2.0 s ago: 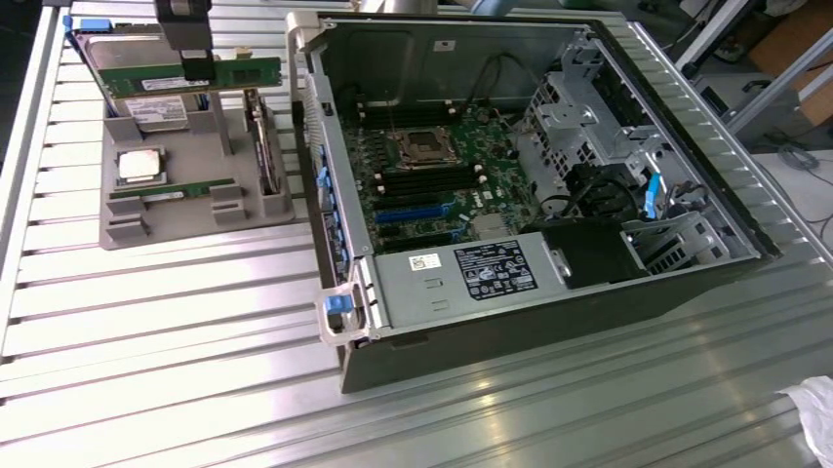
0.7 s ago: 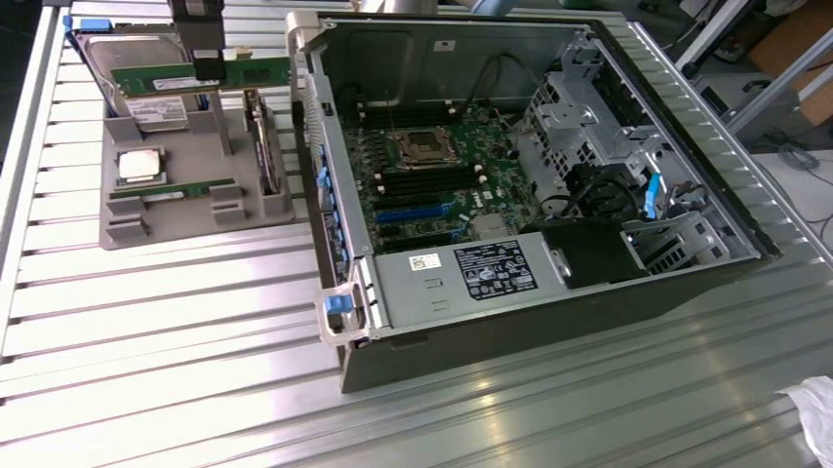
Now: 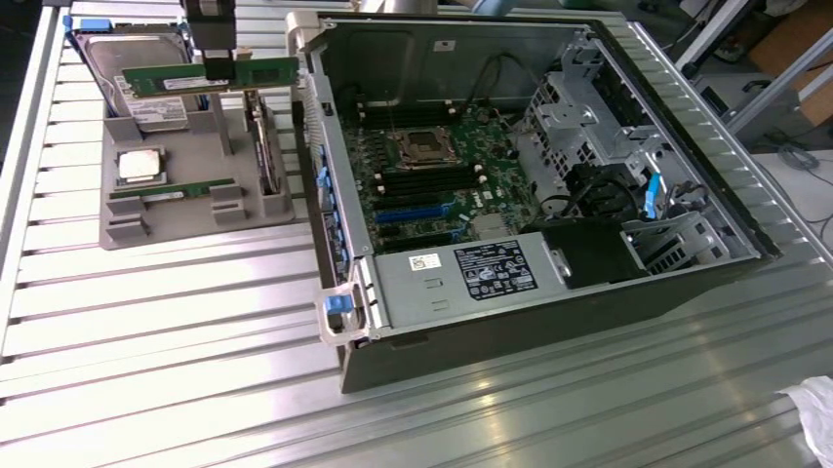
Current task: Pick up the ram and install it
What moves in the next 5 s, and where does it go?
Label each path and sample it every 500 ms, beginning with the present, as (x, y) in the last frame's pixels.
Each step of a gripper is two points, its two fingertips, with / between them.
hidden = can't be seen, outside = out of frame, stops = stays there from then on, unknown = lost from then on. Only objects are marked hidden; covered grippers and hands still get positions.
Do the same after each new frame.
green RAM stick: (212, 77) (215, 77) (218, 77) (221, 77) (224, 77) (227, 77) (230, 77) (234, 77) (237, 77) (241, 77) (244, 77)
gripper: (203, 134)/(202, 136) (205, 134)/(204, 136) (207, 134)/(206, 136) (209, 134)/(208, 136) (210, 134)/(210, 136) (213, 134)/(212, 136) (215, 134)/(215, 136) (219, 134)/(219, 136) (223, 134)/(222, 136) stops

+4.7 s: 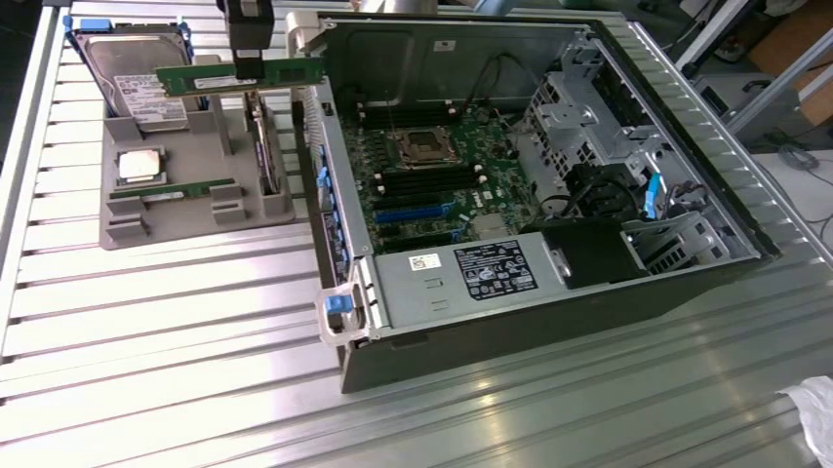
green RAM stick: (242, 77) (245, 77) (248, 77) (251, 77) (254, 77) (256, 77) (259, 77) (263, 76) (267, 76) (271, 75) (275, 75)
gripper: (227, 135)/(226, 137) (229, 135)/(228, 137) (231, 135)/(230, 137) (233, 135)/(233, 137) (235, 135)/(235, 137) (237, 135)/(237, 137) (241, 135)/(240, 137) (243, 135)/(243, 137) (247, 135)/(246, 137) (252, 136)/(251, 138) (254, 136)/(253, 138)

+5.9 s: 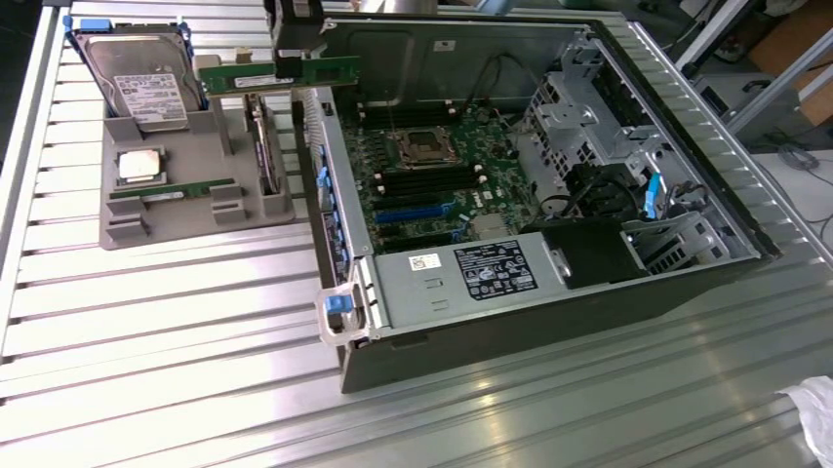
green RAM stick: (281, 75) (285, 75) (289, 75) (293, 75) (297, 75) (301, 75) (305, 75) (309, 75) (313, 75) stops
gripper: (259, 136)/(258, 138) (261, 136)/(261, 138) (264, 136)/(264, 138) (268, 136)/(267, 138) (272, 136)/(272, 138) (276, 137)/(276, 139) (279, 137)/(279, 139) (283, 137)/(282, 139) (285, 137)/(285, 139) stops

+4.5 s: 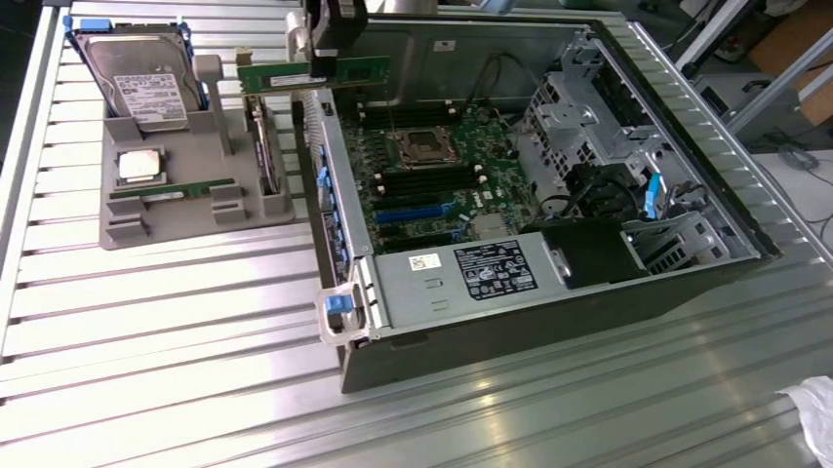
green RAM stick: (316, 75) (319, 75) (321, 75) (325, 75) (328, 75) (332, 75) (335, 74) (339, 74) (344, 74) (349, 74) (356, 74)
gripper: (289, 137)/(288, 139) (291, 137)/(291, 139) (294, 137)/(293, 139) (296, 137)/(296, 139) (299, 138)/(299, 139) (303, 138)/(303, 140) (307, 138)/(307, 140) (311, 138)/(311, 140) (314, 138)/(314, 140) (320, 138)/(320, 140) (327, 139)/(327, 141)

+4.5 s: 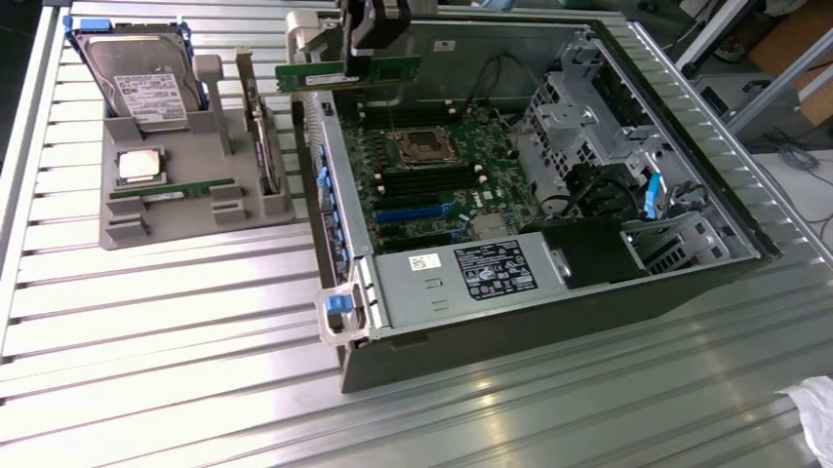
green RAM stick: (349, 74) (356, 74) (363, 74) (370, 74) (377, 74) (384, 74) (392, 74) (398, 74) (403, 74) (408, 74) (414, 74)
gripper: (320, 138)/(320, 140) (327, 139)/(327, 141) (334, 139)/(334, 141) (343, 139)/(343, 141) (348, 140)/(348, 142) (355, 140)/(355, 142) (360, 140)/(360, 142) (366, 140)/(366, 142) (371, 140)/(371, 142) (378, 141)/(378, 143) (384, 141)/(384, 143)

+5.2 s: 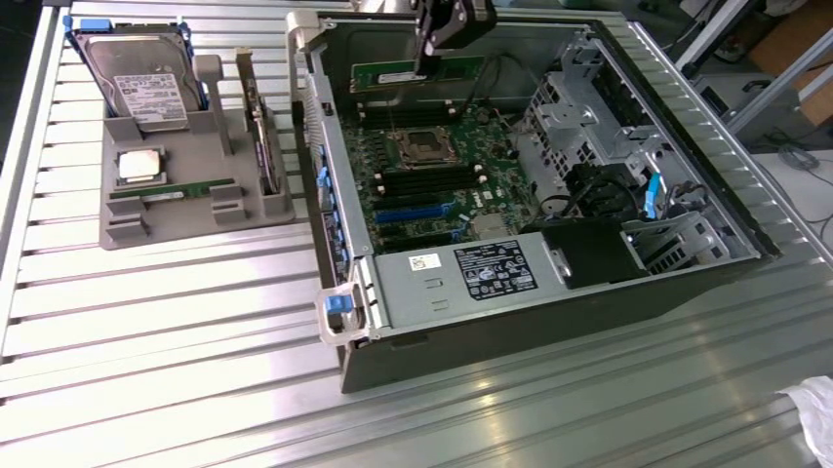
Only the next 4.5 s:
green RAM stick: (418, 74) (422, 74) (427, 73) (433, 73) (437, 73) (445, 73) (453, 73) (459, 73) (465, 73) (471, 73)
gripper: (387, 141)/(387, 143) (391, 141)/(392, 143) (397, 142)/(397, 144) (402, 142)/(402, 144) (409, 142)/(409, 144) (417, 142)/(418, 144) (424, 143)/(424, 145) (430, 143)/(430, 145) (437, 143)/(438, 145) (442, 144)/(443, 146)

